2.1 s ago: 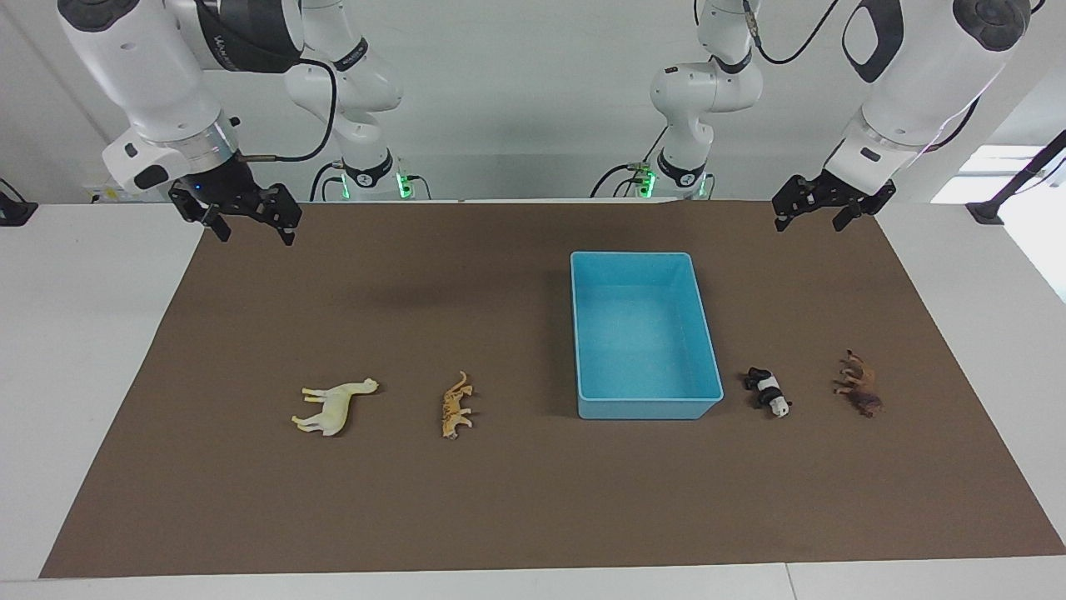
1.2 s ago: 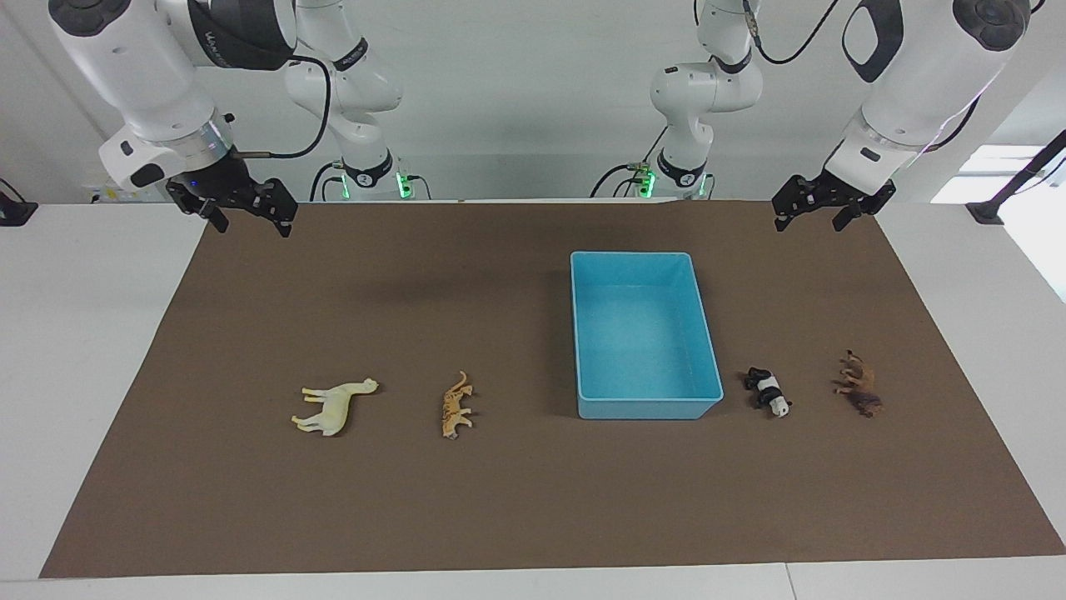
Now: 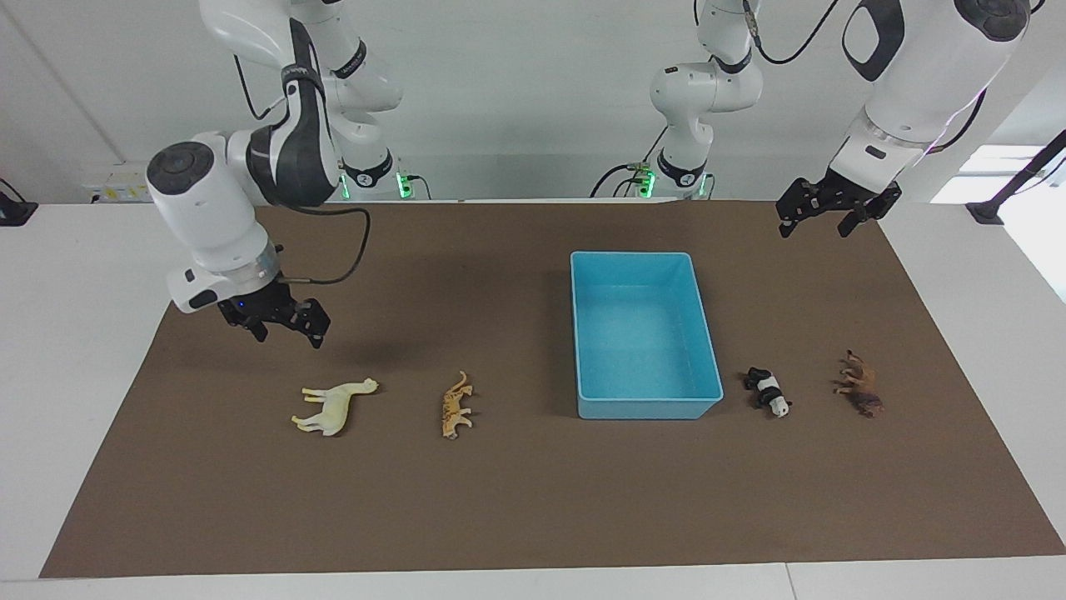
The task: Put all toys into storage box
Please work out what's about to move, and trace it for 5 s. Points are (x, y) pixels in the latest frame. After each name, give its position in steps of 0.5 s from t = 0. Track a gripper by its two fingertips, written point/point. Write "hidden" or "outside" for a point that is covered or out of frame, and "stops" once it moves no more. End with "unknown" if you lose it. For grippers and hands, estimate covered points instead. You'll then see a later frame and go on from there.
cream toy horse: (335, 407) (335, 407) (335, 407) (334, 407) (329, 405) (321, 378) (307, 323) (299, 280) (303, 270) (318, 264) (379, 253)
black and white toy panda: (768, 392) (768, 392) (768, 392) (768, 392) (768, 392) (768, 392) (768, 392) (775, 390) (780, 381) (676, 348) (627, 332)
robot's left gripper: (788, 232)/(842, 231) (791, 234)/(845, 233) (795, 234)/(849, 232) (795, 234)/(850, 232) (808, 259)/(861, 254) (797, 356)/(842, 347) (760, 378)/(800, 369) (749, 387)/(781, 379) (780, 371)/(801, 363) (651, 340)/(675, 331) (751, 335)/(796, 322)
robot's right gripper: (267, 341)/(318, 348) (293, 385)/(340, 391) (301, 395)/(346, 403) (307, 405)/(350, 412) (321, 411)/(341, 414) (317, 385)/(339, 388) (293, 319)/(318, 321) (292, 275)/(319, 276) (293, 272)/(320, 274) (301, 267)/(329, 268) (363, 251)/(390, 251)

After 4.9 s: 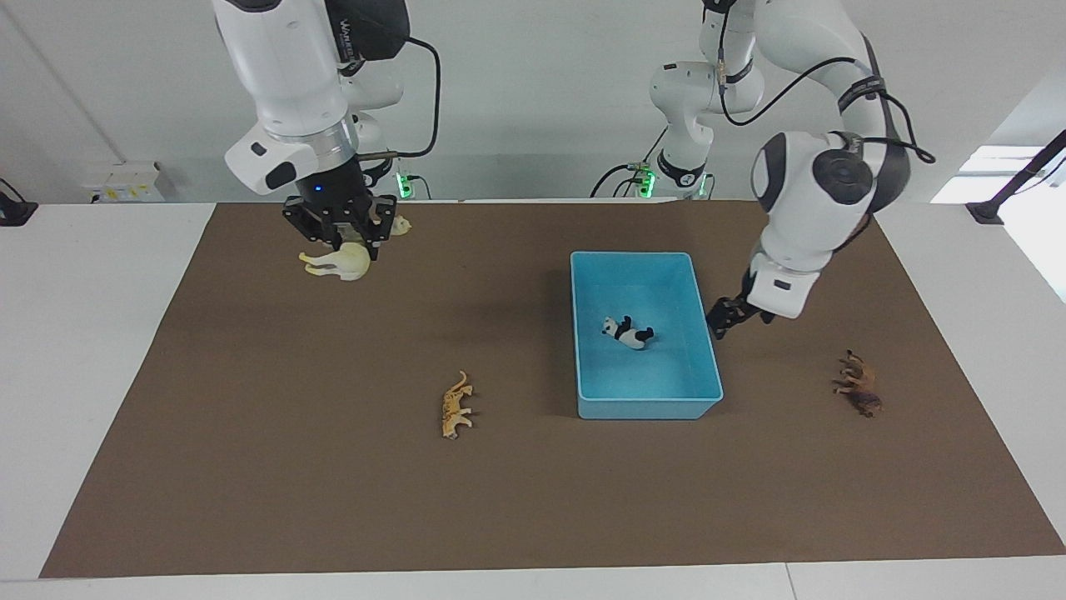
cream toy horse: (355, 252) (517, 263) (608, 304) (613, 322) stops
orange toy tiger: (456, 407) (456, 407) (456, 407) (456, 407) (456, 407) (456, 407) (456, 407) (457, 408) (491, 387) (602, 316) (613, 354)
brown toy lion: (860, 385) (860, 385) (860, 385) (860, 385) (837, 374) (762, 339) (674, 338) (658, 353) stops
robot's left gripper: (723, 335)/(766, 320) (865, 356)/(914, 349) (855, 397)/(900, 389) (851, 405)/(891, 397) (862, 404)/(880, 398) (785, 363)/(804, 353) (669, 355)/(696, 339) (770, 291)/(814, 272) (794, 235)/(846, 224) (797, 225)/(848, 216) (798, 236)/(850, 229)
robot's right gripper: (345, 256)/(373, 256) (522, 232)/(547, 231) (608, 312)/(629, 310) (591, 290)/(634, 294) (505, 324)/(559, 330) (431, 403)/(482, 403) (422, 415)/(471, 412) (444, 418)/(477, 415) (472, 391)/(490, 391) (594, 319)/(613, 318) (594, 323)/(630, 323)

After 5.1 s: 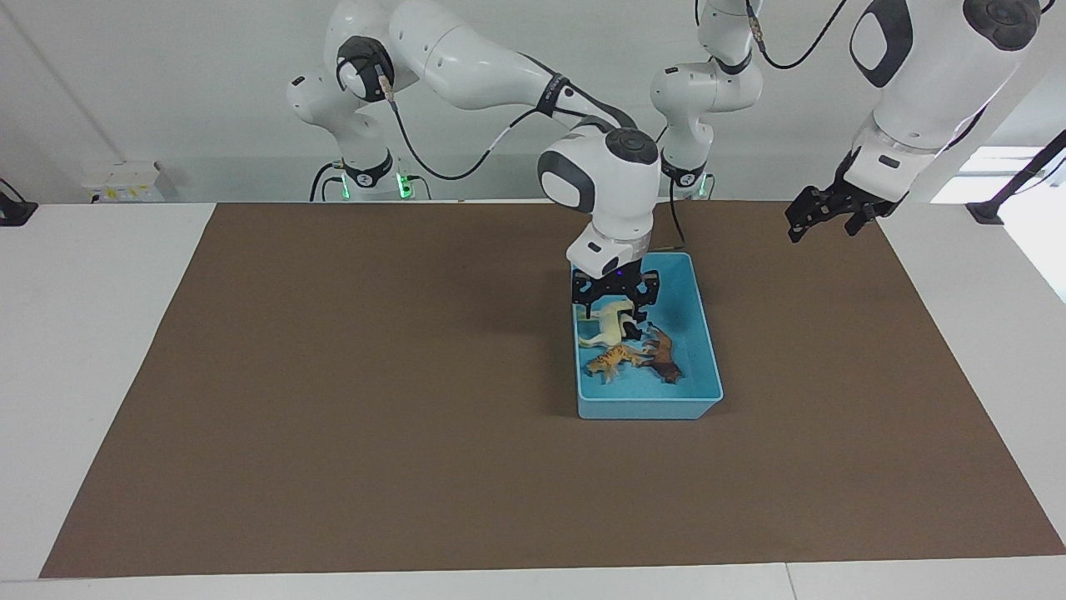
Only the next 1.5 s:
robot's right gripper: (591, 318)/(631, 319) (462, 323)/(525, 323) (293, 347)/(357, 346) (226, 272)/(290, 270)

